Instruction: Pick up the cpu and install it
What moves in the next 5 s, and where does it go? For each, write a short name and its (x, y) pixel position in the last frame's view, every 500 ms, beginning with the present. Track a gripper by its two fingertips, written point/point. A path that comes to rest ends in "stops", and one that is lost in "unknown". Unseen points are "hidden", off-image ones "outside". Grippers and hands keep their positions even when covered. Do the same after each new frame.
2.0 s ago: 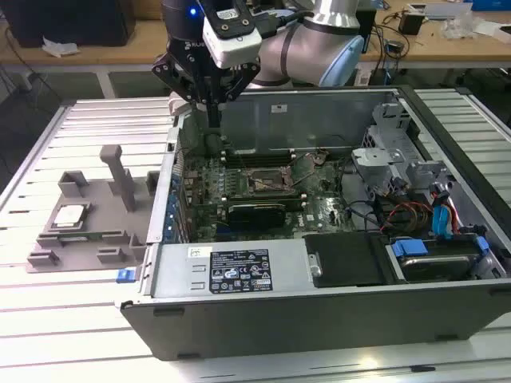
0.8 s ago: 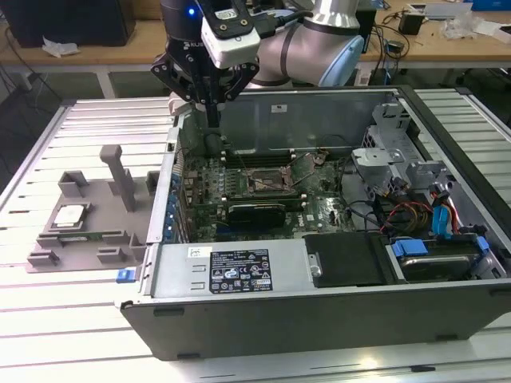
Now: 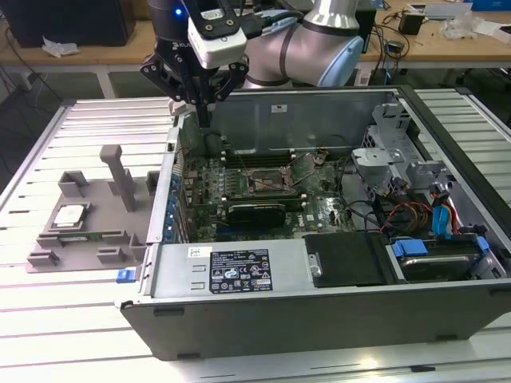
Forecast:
gripper: (207, 124)/(207, 124) (204, 125)/(204, 125) (201, 125)/(201, 125) (195, 125)/(195, 125) (187, 125)/(186, 125) (180, 125)/(179, 125) (171, 125)/(171, 125) (164, 125)/(164, 125) (156, 125)/(155, 125) (145, 126)/(144, 126) (134, 126)/(133, 126)

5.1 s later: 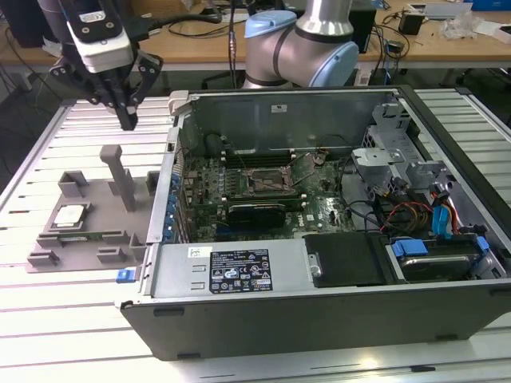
gripper: (132, 126)/(132, 126) (122, 126)/(122, 126) (113, 126)/(113, 126) (102, 126)/(102, 126) (89, 127)/(88, 127) (77, 127)/(76, 127) (66, 127)/(66, 127) (54, 127)/(53, 127) (44, 127)/(43, 127) stops

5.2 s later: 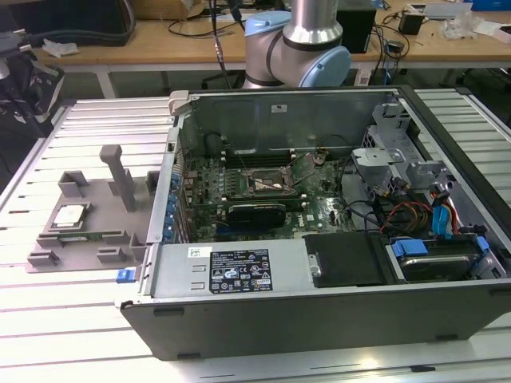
gripper: (44, 132)/(44, 132) (47, 138)/(47, 138) (51, 145)/(51, 145) (56, 151)/(55, 151) (60, 157)/(59, 157) (61, 158)/(60, 158) (61, 159)/(60, 159) (61, 160)/(60, 160) (61, 165)/(61, 165) (62, 168)/(61, 168) (63, 172)/(62, 172)

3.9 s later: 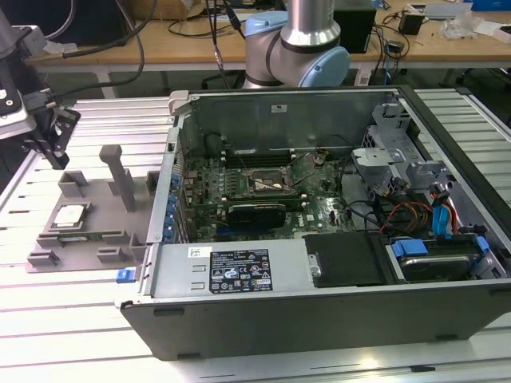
gripper: (61, 164)/(61, 164) (61, 168)/(61, 168) (62, 171)/(62, 171) (63, 175)/(63, 175) (62, 181)/(62, 181) (62, 184)/(62, 184) (63, 187)/(63, 187) (63, 191)/(62, 191) (61, 196)/(60, 196) (60, 201)/(60, 201) (62, 206)/(62, 206)

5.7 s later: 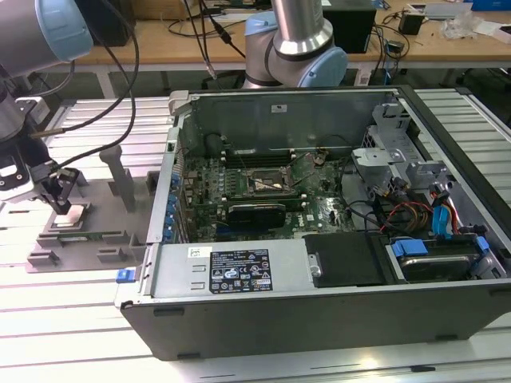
gripper: (64, 209)/(63, 209) (64, 209)/(63, 209) (69, 209)/(58, 210) (74, 209)/(52, 209) (78, 208)/(47, 208) (78, 208)/(47, 208) (79, 210)/(48, 210) (81, 212)/(50, 212) stops

